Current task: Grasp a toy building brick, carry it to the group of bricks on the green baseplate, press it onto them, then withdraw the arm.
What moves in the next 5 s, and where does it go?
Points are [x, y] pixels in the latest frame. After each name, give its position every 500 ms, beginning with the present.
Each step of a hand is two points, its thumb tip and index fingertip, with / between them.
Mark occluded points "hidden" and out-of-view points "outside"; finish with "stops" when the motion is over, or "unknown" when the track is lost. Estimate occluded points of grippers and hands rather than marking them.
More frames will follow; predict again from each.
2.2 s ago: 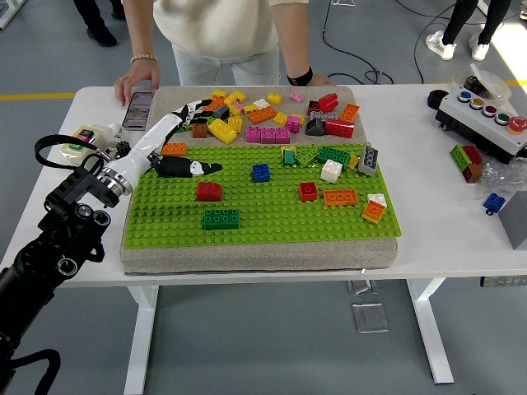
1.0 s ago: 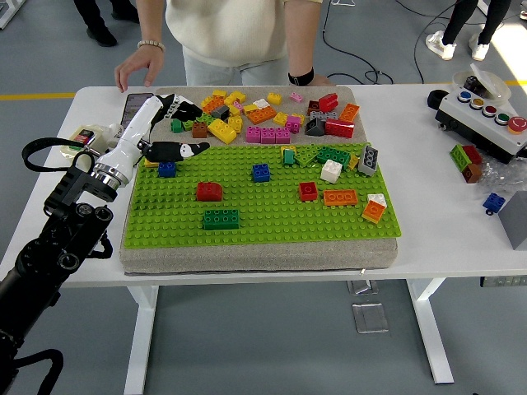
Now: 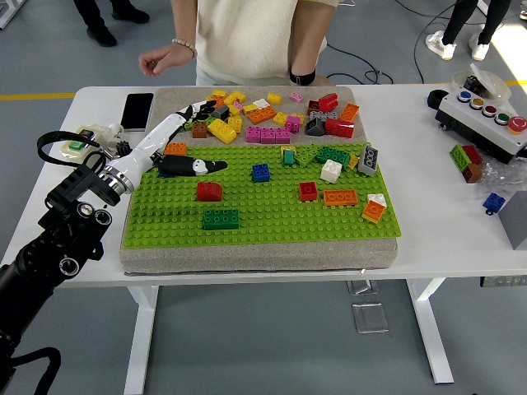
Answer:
left robot hand: [227, 165]/[216, 102] [220, 152]/[210, 101] [213, 140]/[201, 106] [211, 141]/[204, 111] [205, 132]/[206, 110] [210, 142]/[215, 123] [221, 194]/[226, 146] [216, 201]/[224, 156] [213, 204]/[220, 170] [212, 204]/[219, 178] [211, 204]/[218, 179]
human hand on the left: [155, 74]/[145, 72] [163, 86]/[150, 84] [165, 89]/[152, 86] [165, 89]/[152, 86] [165, 89]/[152, 86] [165, 89]/[152, 86] [165, 89]/[152, 86] [190, 50]/[188, 53] outside outside outside
human hand on the right: [316, 87]/[334, 86] [316, 87]/[334, 86] [316, 87]/[334, 86] [316, 87]/[334, 86] [316, 87]/[334, 86] [316, 87]/[334, 86] [316, 87]/[334, 86] [316, 87]/[334, 86] [308, 76]/[319, 77] [251, 53]/[258, 58] [209, 35]/[220, 46]

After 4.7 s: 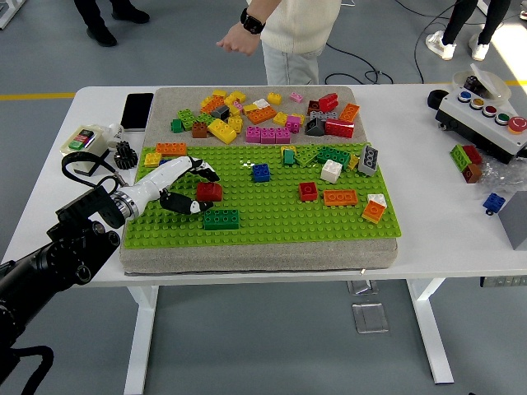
left robot hand: [212, 204]/[219, 179] [211, 204]/[217, 178] [209, 203]/[215, 178] [207, 198]/[213, 182] [208, 194]/[215, 179] [210, 188]/[216, 173] [211, 186]/[217, 171] [212, 191]/[218, 177] [213, 188]/[219, 177] [213, 176]/[218, 165] [208, 168]/[213, 139]
human hand on the left: outside outside outside outside outside outside [234, 24]/[236, 27] [239, 38]/[235, 39] [242, 40]/[236, 40] [256, 71]/[246, 82] [233, 175]/[204, 179]
human hand on the right: [217, 44]/[225, 49] [205, 30]/[216, 43] outside outside outside outside [340, 64]/[352, 72] [367, 78]/[391, 87] [372, 85]/[400, 92] stops

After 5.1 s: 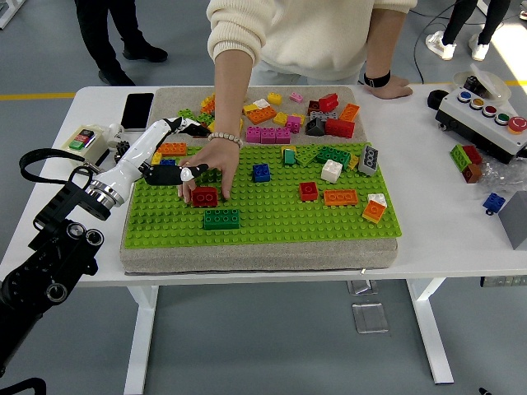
left robot hand: [207, 166]/[212, 133] [210, 165]/[206, 111] [208, 160]/[198, 94] [203, 148]/[187, 84] [194, 126]/[193, 99] [194, 130]/[202, 117] [209, 182]/[217, 158] [213, 201]/[223, 170] [215, 201]/[224, 169] [211, 202]/[221, 172] [210, 199]/[218, 176]
human hand on the left: [226, 199]/[193, 200] [223, 192]/[196, 202] [226, 192]/[196, 202] [254, 55]/[244, 65] [250, 29]/[253, 32] [256, 32]/[253, 37] [262, 31]/[258, 35] [272, 31]/[268, 35] [298, 36]/[293, 42] stops
human hand on the right: [371, 89]/[402, 95] [371, 89]/[402, 95] [371, 89]/[402, 95] [371, 89]/[402, 95] [372, 85]/[397, 92] [382, 68]/[383, 75] [396, 38]/[394, 46] [383, 24]/[364, 47] [385, 80]/[393, 104] [380, 84]/[392, 105] [381, 83]/[392, 105]

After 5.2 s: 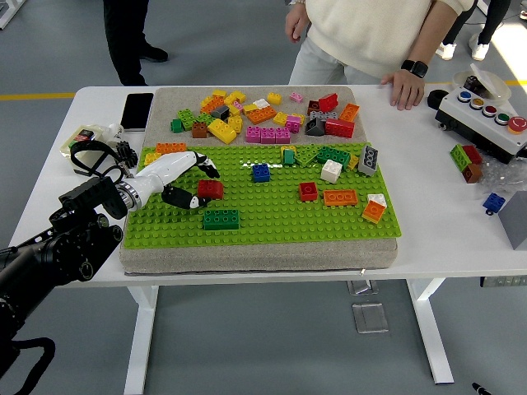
red rounded toy brick: [210, 189] [210, 189] [210, 189] [209, 188] [211, 185] [210, 177] [212, 181] [215, 187] [219, 201] [223, 206] [225, 208]
left robot hand: [211, 199]/[219, 177] [211, 200]/[219, 179] [207, 202]/[217, 181] [207, 197]/[216, 180] [207, 193]/[217, 177] [208, 185]/[217, 169] [210, 189]/[220, 172] [212, 196]/[222, 179] [216, 212]/[226, 192] [220, 217]/[230, 197] [221, 218]/[231, 199]
right robot hand: [473, 384]/[519, 393] [473, 383]/[519, 393] [473, 383]/[519, 393] [472, 384]/[519, 393] [473, 384]/[519, 393] [478, 384]/[519, 393] [483, 386]/[521, 393] [487, 387]/[523, 393] [491, 388]/[525, 393] stops
human hand on the left: [296, 38]/[292, 42] [304, 32]/[300, 36] [306, 31]/[303, 35] [303, 31]/[300, 35] [301, 34]/[297, 38] [300, 37]/[296, 41] stops
human hand on the right: [381, 83]/[392, 105] [381, 86]/[392, 105] [378, 87]/[392, 105] [375, 84]/[384, 97] [373, 82]/[376, 91] stops

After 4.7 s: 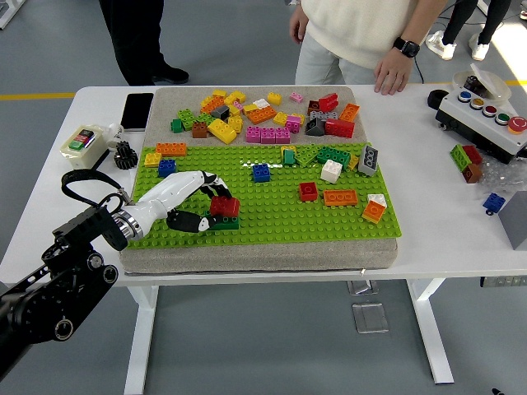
robot's left hand: [222, 204] [223, 208] [220, 210] [219, 212] [219, 212] [217, 213] [218, 216] [217, 217] [218, 217] [221, 216] [222, 212]

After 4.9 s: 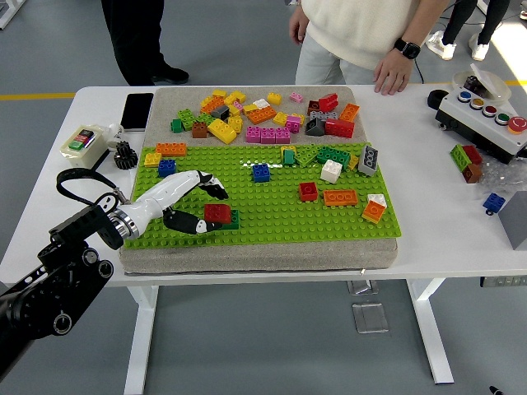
left robot hand: [221, 225]/[228, 197] [223, 227]/[223, 197] [223, 228]/[219, 201] [223, 232]/[216, 206] [223, 234]/[215, 211] stops

